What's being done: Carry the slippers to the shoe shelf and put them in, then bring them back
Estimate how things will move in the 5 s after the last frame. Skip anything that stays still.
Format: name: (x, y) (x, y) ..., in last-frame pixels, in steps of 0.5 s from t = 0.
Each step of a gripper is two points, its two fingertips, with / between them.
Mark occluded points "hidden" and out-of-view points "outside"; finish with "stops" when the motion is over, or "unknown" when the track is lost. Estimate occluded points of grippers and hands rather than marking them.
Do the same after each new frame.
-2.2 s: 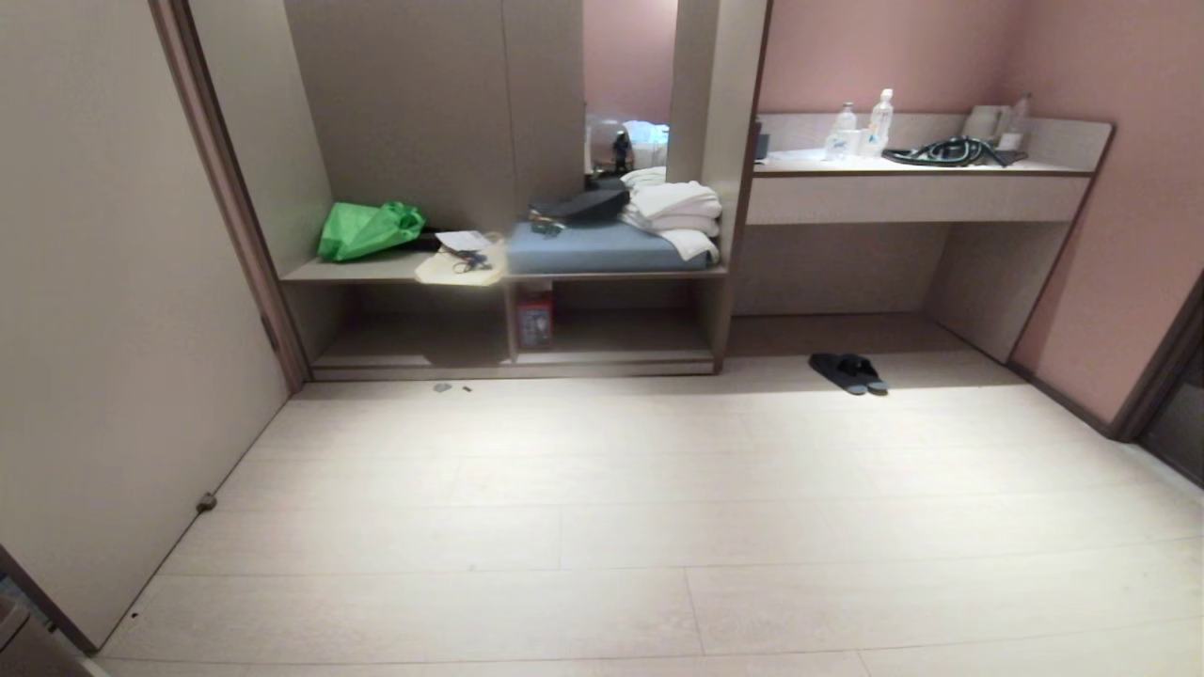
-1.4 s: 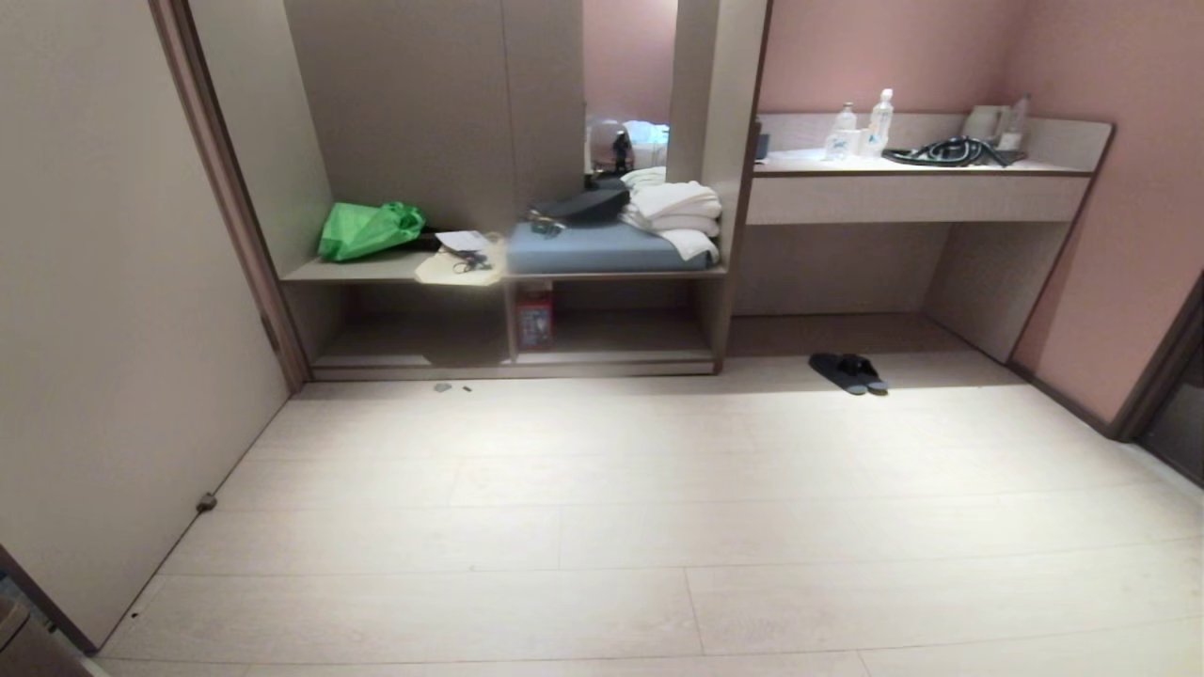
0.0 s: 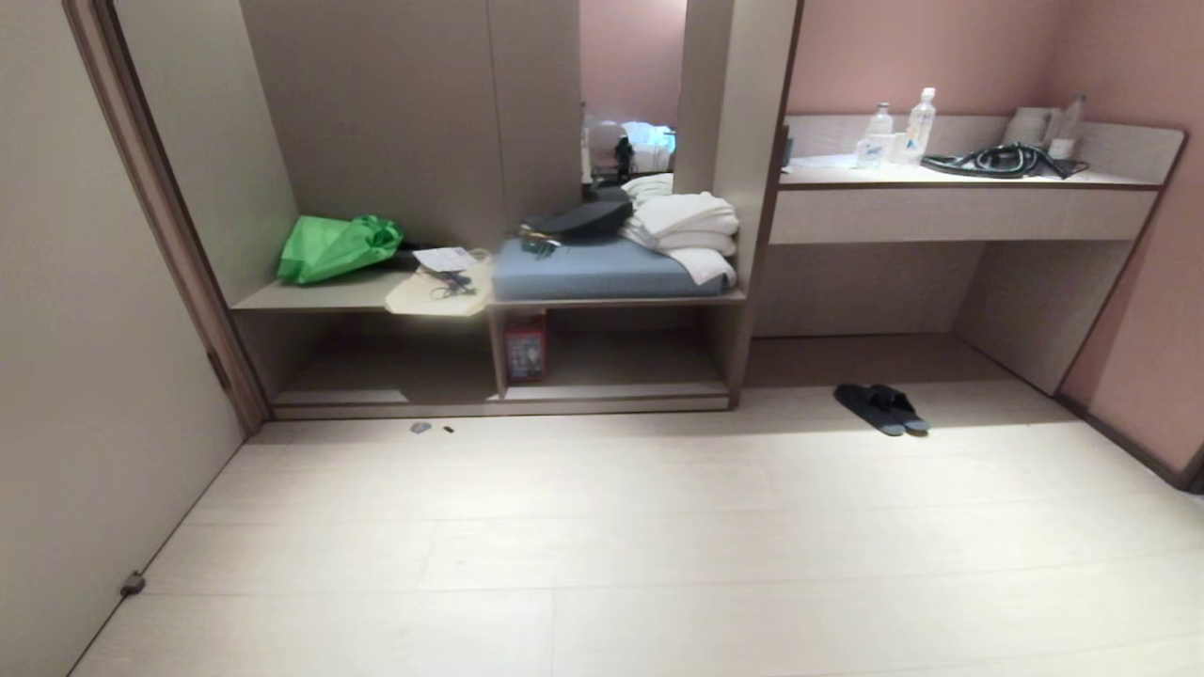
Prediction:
dark slipper: (867, 408) (882, 425) (901, 446) (920, 468) (942, 493) (968, 524) (995, 555) (1014, 577) (1018, 580) (1000, 582) (964, 586)
dark slipper: (897, 408) (914, 425) (934, 446) (956, 468) (980, 493) (1009, 523) (1038, 553) (1059, 575) (1063, 577) (1046, 579) (1010, 584)

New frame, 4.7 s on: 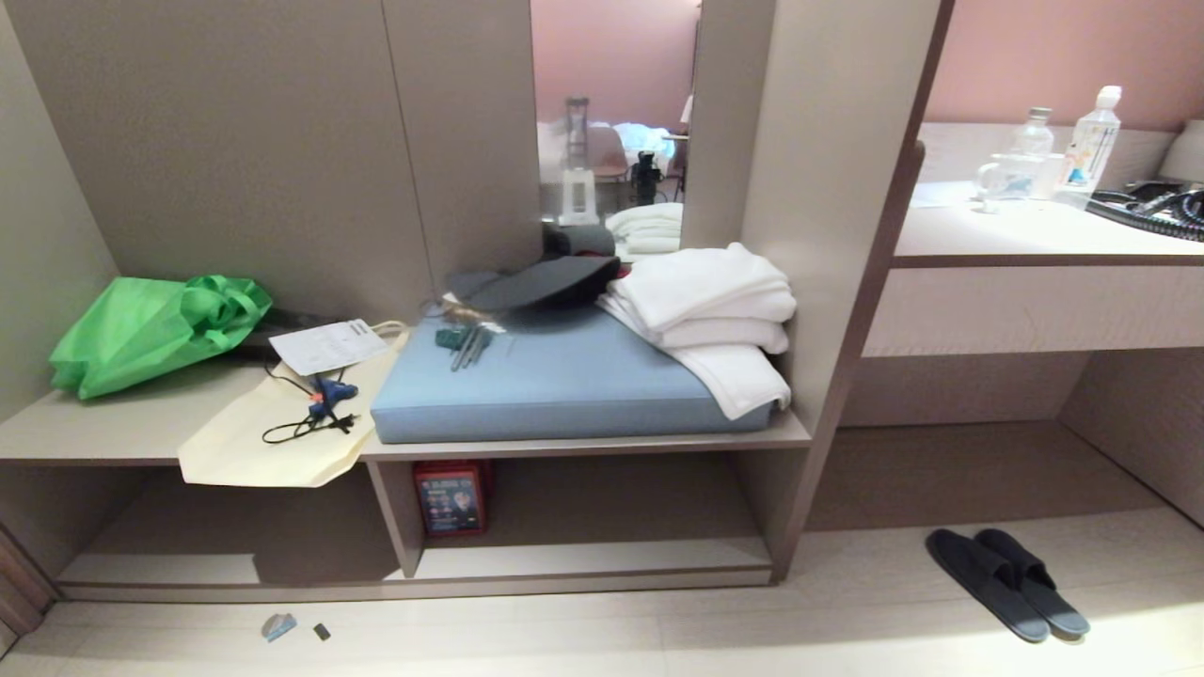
dark slipper: (984, 583) (946, 588) (907, 592) (866, 595) (824, 599) (782, 601) (747, 603) (739, 598) (739, 572) (741, 543) (744, 513)
dark slipper: (1031, 581) (992, 586) (953, 591) (914, 595) (873, 599) (831, 603) (795, 605) (787, 599) (789, 574) (791, 545) (795, 515)

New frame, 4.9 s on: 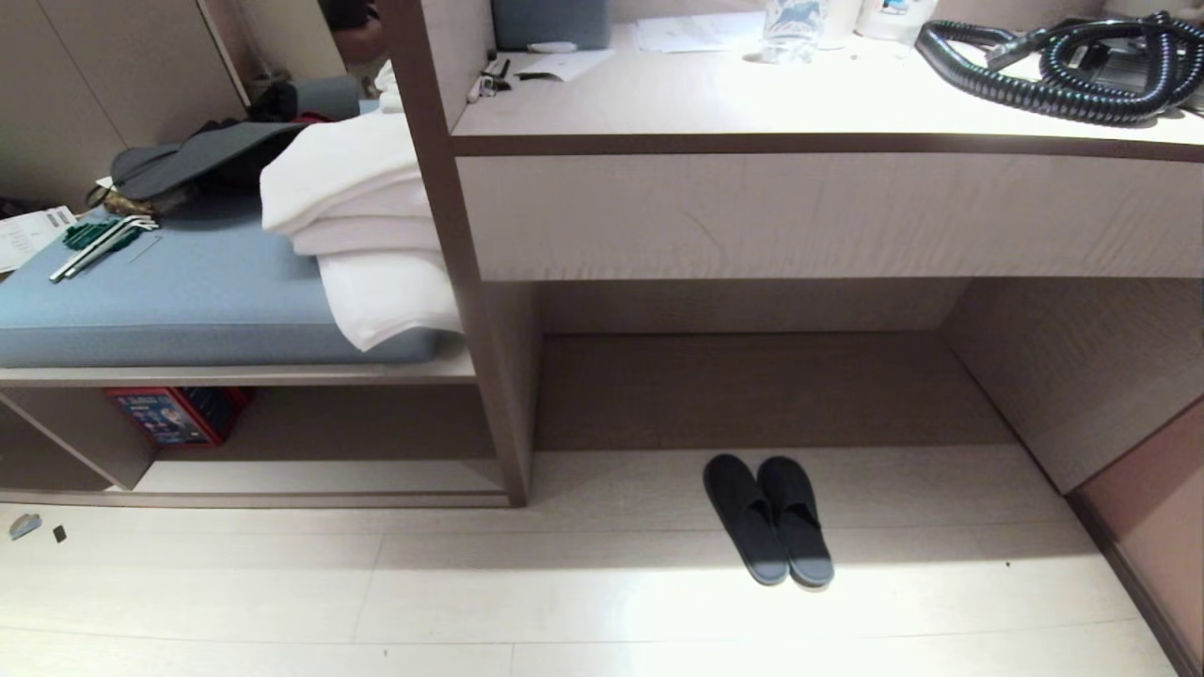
dark slipper: (743, 517) (747, 489) (752, 461) (762, 435) (771, 408) (782, 380) (799, 352) (820, 322) (847, 291) (885, 255) (907, 237)
dark slipper: (794, 519) (800, 491) (807, 464) (819, 438) (832, 412) (848, 384) (869, 357) (897, 328) (933, 298) (977, 264) (1004, 247)

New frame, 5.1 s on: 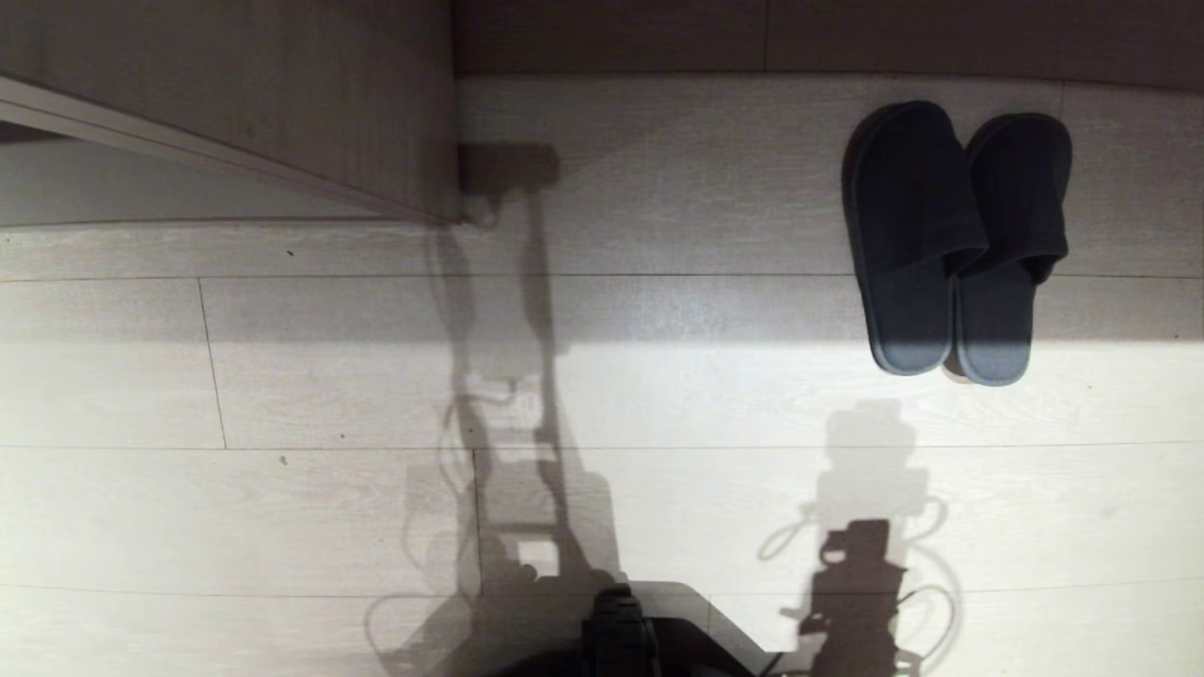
dark slipper: (910, 235) (910, 235) (910, 235) (910, 235) (910, 235) (910, 235) (910, 233) (913, 225) (918, 213) (921, 207) (929, 203)
dark slipper: (1008, 244) (1008, 244) (1008, 244) (1008, 244) (1008, 244) (1008, 244) (1010, 243) (1011, 238) (1016, 228) (1027, 220) (1039, 215)
robot's right gripper: outside outside (1198, 492)/(1201, 492) (976, 378)/(1003, 376) (917, 325)/(987, 318) (920, 300)/(1013, 289) (915, 265)/(1016, 256) (914, 237)/(1017, 232) (927, 216)/(991, 215) (950, 212)/(954, 212) (967, 191)/(971, 191)

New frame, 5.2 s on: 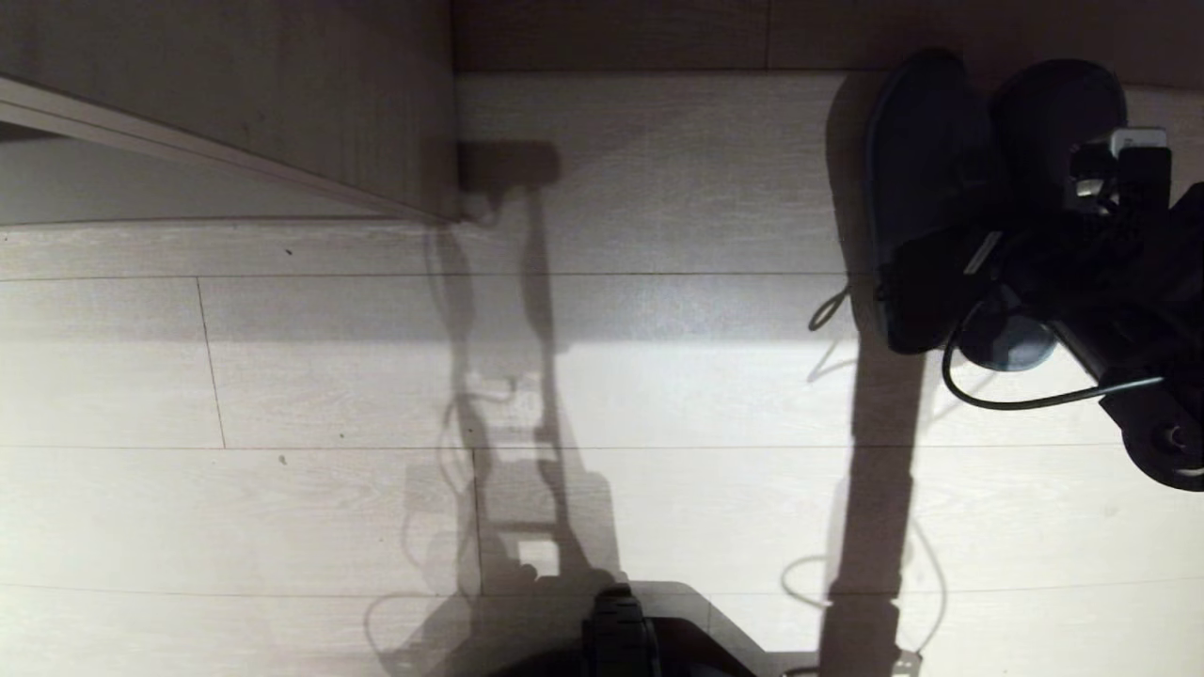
dark slipper: (933, 201) (1004, 263) (1076, 325) (1144, 423) (1182, 571) (1157, 651) (1132, 662) stops
dark slipper: (1044, 213) (1103, 282) (1163, 352) (1202, 399) hidden hidden (1202, 639) stops
robot's right gripper: (979, 197)/(983, 197) (1015, 231)/(1019, 231) (1118, 268)/(1122, 268) outside outside outside outside stops

